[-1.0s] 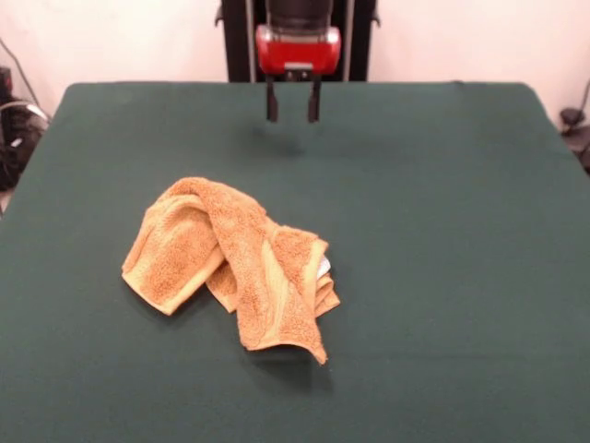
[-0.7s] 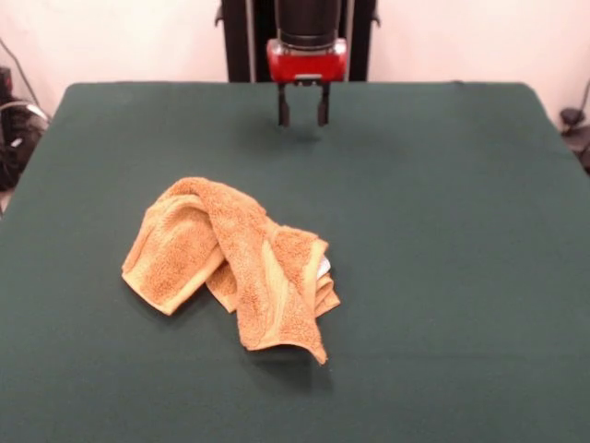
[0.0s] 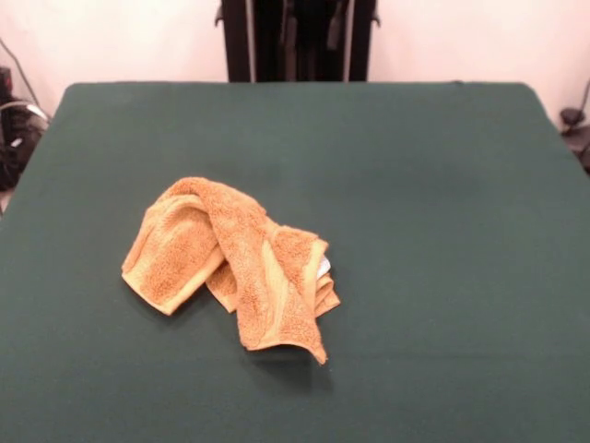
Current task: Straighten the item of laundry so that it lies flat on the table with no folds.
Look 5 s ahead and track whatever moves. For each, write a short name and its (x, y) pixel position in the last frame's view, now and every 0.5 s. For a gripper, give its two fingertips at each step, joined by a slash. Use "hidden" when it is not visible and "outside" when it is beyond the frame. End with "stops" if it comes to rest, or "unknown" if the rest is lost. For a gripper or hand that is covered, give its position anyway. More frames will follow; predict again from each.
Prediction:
robot gripper: (289, 50)/(333, 49) (258, 18)/(312, 24) (252, 70)/(304, 78) (266, 140)/(315, 143) (241, 164)/(288, 168) (202, 110)/(255, 120) (164, 21)/(225, 40) (136, 30)/(199, 47) (161, 66)/(216, 78) (232, 73)/(279, 81) (226, 73)/(269, 83)

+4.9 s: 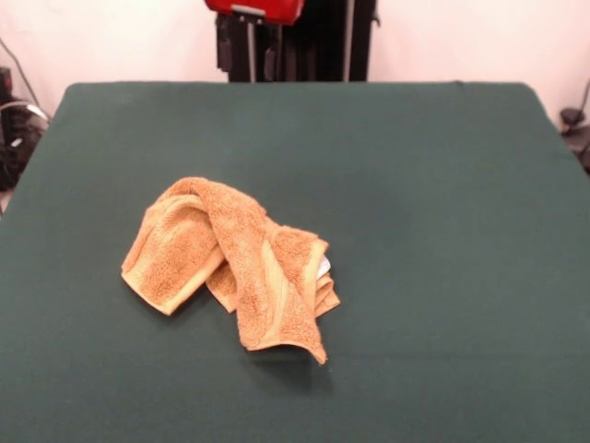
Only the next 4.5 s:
robot gripper: (226, 71)/(269, 81) (225, 79)/(270, 89) (227, 79)/(272, 89) (224, 88)/(269, 96) (243, 108)/(286, 114) (263, 90)/(301, 94) (280, 50)/(314, 51) (286, 34)/(320, 36) (305, 27)/(339, 33) (315, 24)/(349, 32)

